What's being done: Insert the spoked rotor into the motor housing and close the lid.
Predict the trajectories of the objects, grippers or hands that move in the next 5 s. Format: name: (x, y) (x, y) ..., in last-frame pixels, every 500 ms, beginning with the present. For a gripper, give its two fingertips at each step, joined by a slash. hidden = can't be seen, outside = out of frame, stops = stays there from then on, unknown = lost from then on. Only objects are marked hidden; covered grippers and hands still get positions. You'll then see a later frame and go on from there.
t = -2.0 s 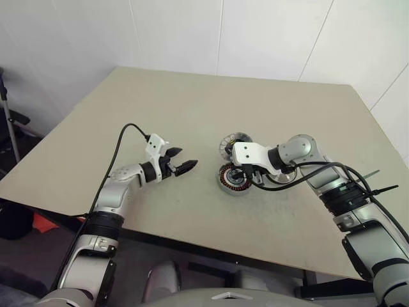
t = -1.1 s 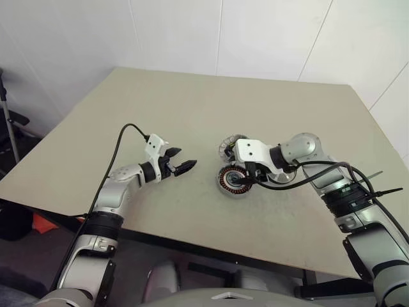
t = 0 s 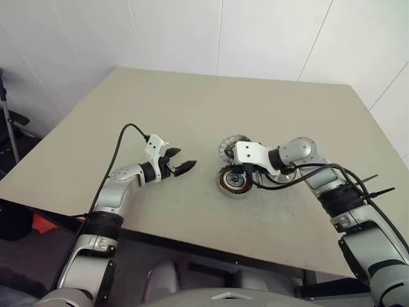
spoked metal rotor: (281, 169) (281, 169) (281, 169) (281, 169) (281, 169) (281, 169) (280, 169) (275, 167) (271, 164) stops
left gripper: (181, 149)/(197, 161) (181, 149)/(197, 161) (181, 149)/(196, 161) (180, 149)/(196, 161) (182, 146)/(197, 158) (187, 143)/(203, 155) (188, 147)/(204, 159) (186, 152)/(201, 164) (186, 154)/(201, 167) stops
right gripper: (229, 168)/(231, 171) (228, 168)/(230, 171) (232, 169)/(234, 173) (233, 176)/(234, 179) (278, 154)/(283, 158) (306, 152)/(302, 159) (301, 172)/(299, 174) (292, 171)/(291, 173) (290, 159)/(288, 161) (296, 141)/(291, 146) (297, 124)/(288, 137)

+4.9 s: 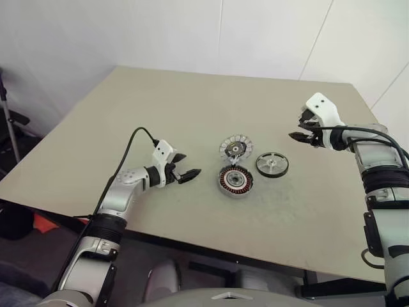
spoked metal rotor: (272, 165) (273, 166) (275, 166) (277, 163) (281, 154) (282, 147) (264, 161) (247, 175) (242, 179) stops
round gray motor lid: (236, 148) (237, 149) (238, 149) (239, 150) (239, 150) (239, 150) (242, 150) stops
left gripper: (187, 155)/(201, 169) (187, 157)/(202, 171) (188, 158)/(202, 172) (187, 159)/(201, 173) (187, 160)/(201, 174) (187, 160)/(202, 175) (189, 161)/(203, 175) (190, 161)/(204, 176) (191, 160)/(205, 175) (194, 160)/(208, 175) (197, 159)/(211, 175)
right gripper: (298, 121)/(288, 134) (294, 139)/(290, 149) (289, 157)/(291, 163) (287, 162)/(292, 167) (291, 155)/(294, 159) (291, 149)/(295, 155) (274, 161)/(278, 167) (256, 174)/(260, 180) (251, 178)/(255, 184) stops

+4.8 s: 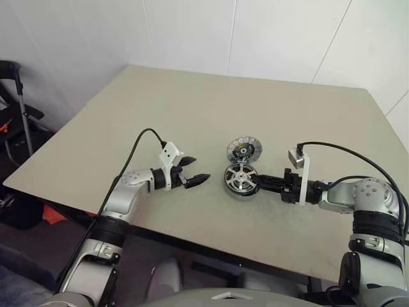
right gripper: (251, 177)/(255, 183) (253, 175)/(258, 181) (256, 174)/(260, 179) (254, 174)/(259, 180) (254, 174)/(259, 181) (261, 168)/(265, 174) (258, 164)/(261, 168) (246, 164)/(249, 167) (243, 172)/(243, 175) (254, 173)/(256, 178) (249, 171)/(252, 178)

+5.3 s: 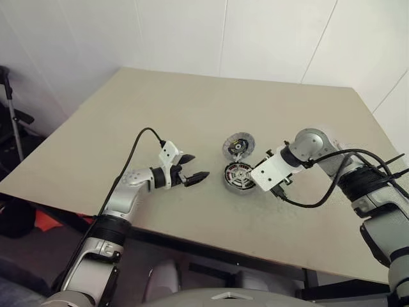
spoked metal rotor: (240, 176) (237, 175) (236, 170) (252, 166) (250, 177) (238, 173) (218, 177) (212, 178) stops
round motor housing with copper coils: (240, 178) (236, 178) (235, 173) (250, 167) (247, 177) (235, 174) (217, 179) (212, 181) stops
round gray motor lid: (238, 146) (235, 146) (247, 145) (274, 163) (275, 189) (261, 190) (248, 174) (243, 169) (246, 169) (239, 167) (222, 171)
left gripper: (196, 157)/(210, 172) (195, 156)/(210, 172) (195, 156)/(210, 171) (196, 157)/(211, 171) (197, 160)/(213, 174) (187, 162)/(203, 175) (176, 156)/(193, 169) (177, 153)/(194, 166) (185, 153)/(200, 168) (188, 153)/(202, 169) (179, 150)/(194, 165)
right gripper: (247, 170)/(251, 177) (244, 171)/(248, 178) (245, 169)/(248, 175) (259, 170)/(261, 178) (255, 181)/(254, 188) (238, 177)/(236, 181) (220, 174)/(218, 178) (212, 142)/(210, 145) (263, 134)/(261, 136) (248, 152)/(248, 154) (226, 166)/(225, 169)

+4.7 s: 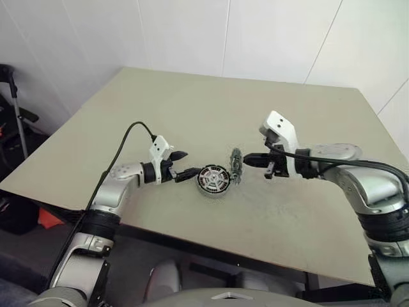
round gray motor lid: (236, 166) (215, 173) (212, 176) stops
left gripper: (189, 153)/(203, 169) (174, 149)/(189, 163) (175, 147)/(190, 161) (177, 145)/(192, 160) (179, 144)/(193, 159) (176, 144)/(190, 159) (172, 145)/(186, 160) stops
right gripper: (243, 158)/(243, 161) (217, 171)/(216, 173) (214, 168)/(211, 176) (215, 164)/(208, 178) (215, 162)/(204, 182) (210, 163)/(200, 180) (208, 165)/(203, 174) (213, 160)/(206, 173) (212, 162)/(202, 183) stops

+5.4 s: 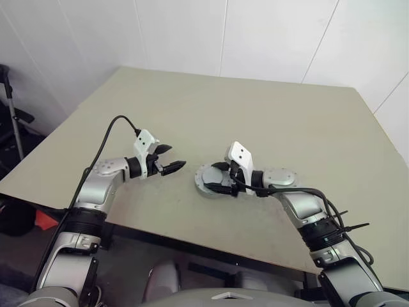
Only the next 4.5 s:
left gripper: (173, 146)/(187, 161) (173, 147)/(187, 162) (179, 147)/(194, 160) (203, 154)/(211, 159) (205, 165)/(210, 166) (204, 174)/(209, 172) (205, 174)/(210, 173) (206, 174)/(212, 173) (205, 174)/(210, 173) (203, 173)/(208, 172)
right gripper: (211, 165)/(203, 184) (210, 164)/(203, 185) (210, 164)/(204, 184) (210, 165)/(204, 185) (210, 165)/(204, 185) (209, 165)/(203, 185) (224, 167)/(220, 180) (240, 170)/(237, 175) (236, 176)/(238, 180) (216, 168)/(225, 180)

